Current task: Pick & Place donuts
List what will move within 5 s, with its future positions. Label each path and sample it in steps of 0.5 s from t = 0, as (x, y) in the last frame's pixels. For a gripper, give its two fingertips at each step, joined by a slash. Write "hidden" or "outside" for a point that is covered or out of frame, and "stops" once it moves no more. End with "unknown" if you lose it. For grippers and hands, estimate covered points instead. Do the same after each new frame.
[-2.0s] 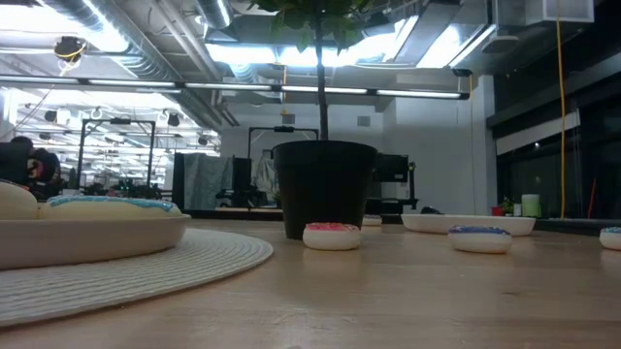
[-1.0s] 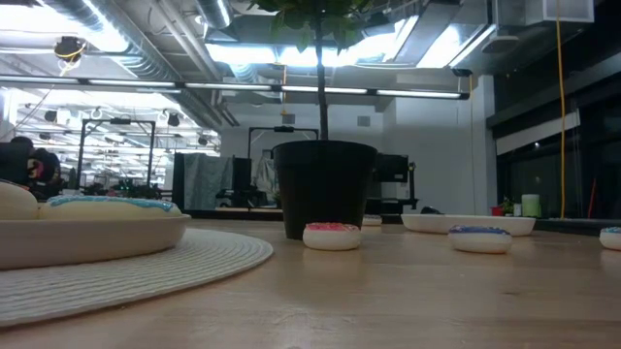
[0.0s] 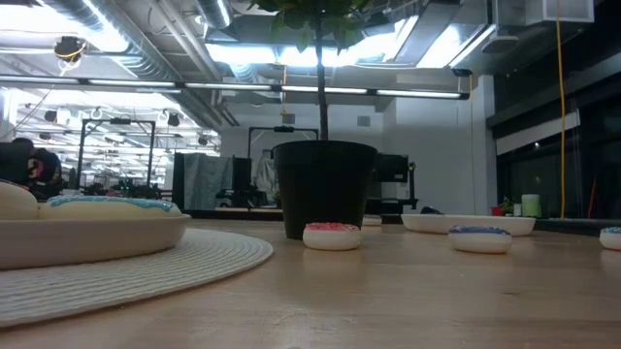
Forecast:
large pink frosted donut: hidden hidden hidden (131, 2) (130, 6) (130, 11) (130, 16) (130, 16) (129, 17) (126, 42) (80, 52)
robot's left gripper: outside outside outside outside outside outside outside outside outside (110, 18)/(110, 18) (62, 26)/(61, 26)
robot's right gripper: outside outside outside outside (549, 75)/(541, 85) (496, 165)/(492, 172) (475, 200)/(479, 206) (461, 198)/(471, 201) (447, 159)/(457, 163) (449, 147)/(459, 153) (450, 152)/(460, 158)

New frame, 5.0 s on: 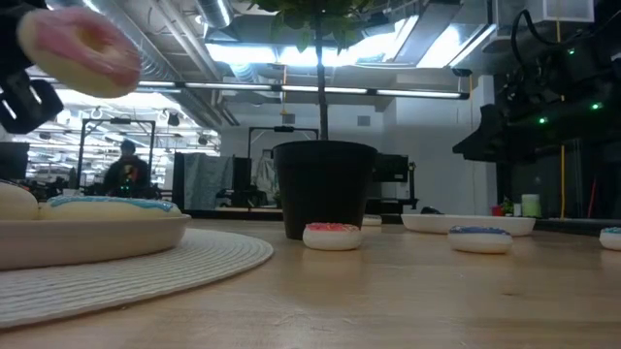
large pink frosted donut: (80, 52) (29, 23) (45, 97) (61, 142) (44, 142) (38, 163) (45, 173) (53, 179) (57, 187) stops
round beige plate: (68, 241) (68, 241) (68, 241) (68, 241) (68, 241) (68, 241) (68, 241) (71, 242) (79, 244) (86, 247) (87, 247)
large blue frosted donut: (110, 214) (110, 214) (110, 214) (110, 214) (110, 214) (110, 214) (110, 214) (114, 215) (123, 215) (130, 216) (132, 216)
robot's left gripper: (62, 26)/(61, 26) outside (29, 64)/(28, 64) (54, 111)/(54, 111) (23, 99)/(23, 98) (22, 137)/(22, 136) (35, 149)/(34, 146) (39, 154)/(38, 151) (39, 181)/(37, 169) (32, 190)/(28, 156) (31, 182)/(25, 149)

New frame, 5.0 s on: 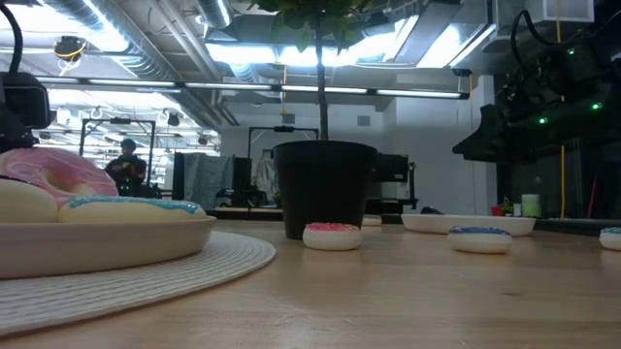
robot's left gripper: (31, 182)/(25, 149) (38, 169)/(31, 137) (47, 160)/(41, 131) (79, 95)/(73, 69) (97, 67)/(97, 42) (103, 109)/(115, 94) (60, 139)/(76, 130) (54, 179)/(69, 176) (57, 198)/(68, 199) (68, 197)/(68, 197) (80, 168)/(80, 168)

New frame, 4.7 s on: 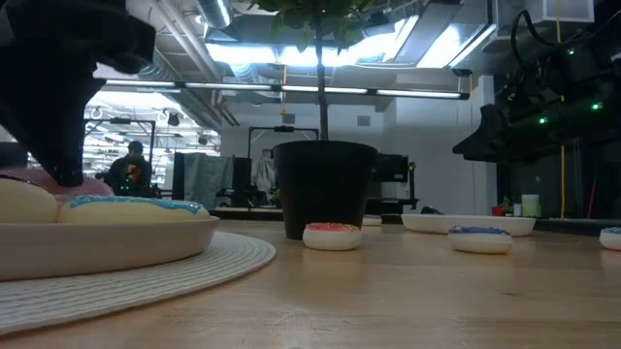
large pink frosted donut: (51, 196) (50, 196) (49, 196) (53, 196) (64, 197) (80, 197) (84, 195) (70, 194) (61, 193) stops
round beige plate: (90, 248) (90, 248) (89, 248) (91, 247) (98, 247) (100, 247) (95, 247) (83, 246) (76, 245) stops
large blue frosted donut: (134, 216) (134, 216) (133, 216) (136, 216) (145, 216) (148, 216) (140, 215) (122, 215) (111, 215) stops
large chocolate frosted donut: (18, 204) (18, 204) (18, 204) (21, 204) (26, 204) (28, 203) (23, 204) (12, 206) (5, 207) stops
robot's left gripper: (71, 185)/(71, 185) (63, 173)/(64, 173) (59, 184)/(72, 182) (60, 217)/(68, 219) (75, 217)/(75, 217) (96, 172)/(97, 172) (81, 188)/(83, 188) (58, 160)/(71, 158) (114, 93)/(127, 75) (149, 107)/(141, 85) (168, 139)/(169, 131)

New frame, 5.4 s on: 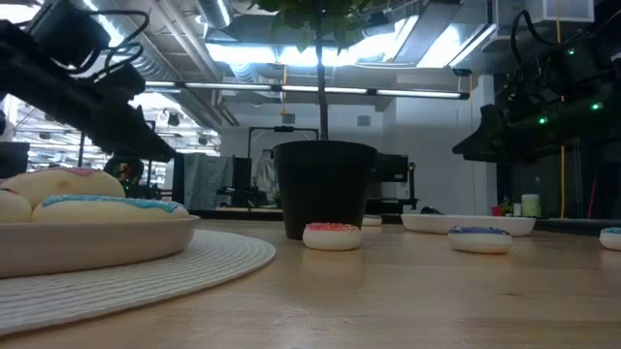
robot's left gripper: (170, 159)/(174, 154) (171, 140)/(177, 134) (170, 107)/(175, 97) stops
robot's right gripper: (450, 152)/(460, 158) (450, 152)/(460, 158) (450, 152)/(460, 158) (450, 153)/(460, 159) (450, 151)/(460, 157) (440, 144)/(450, 155) (445, 88)/(458, 93) (490, 23)/(506, 31) outside outside outside

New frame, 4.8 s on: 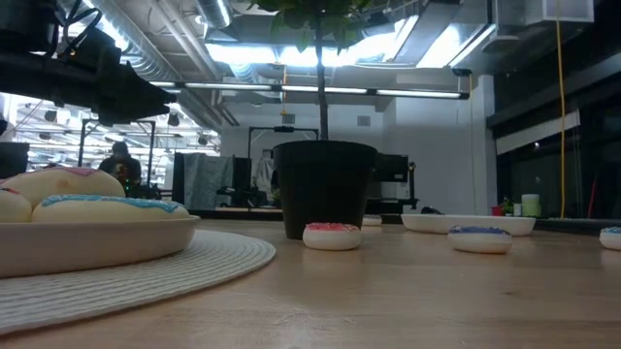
small red sprinkled donut: (332, 237) (332, 237) (332, 237) (332, 237) (332, 237) (332, 237) (332, 237) (332, 237) (349, 239) (417, 116) (506, 93)
robot's right gripper: outside outside outside outside (392, 80)/(437, 88) (330, 175)/(376, 173) (313, 217)/(360, 215) (321, 246)/(365, 240) (337, 253)/(354, 251) (419, 133)/(424, 133) (508, 93)/(510, 93)

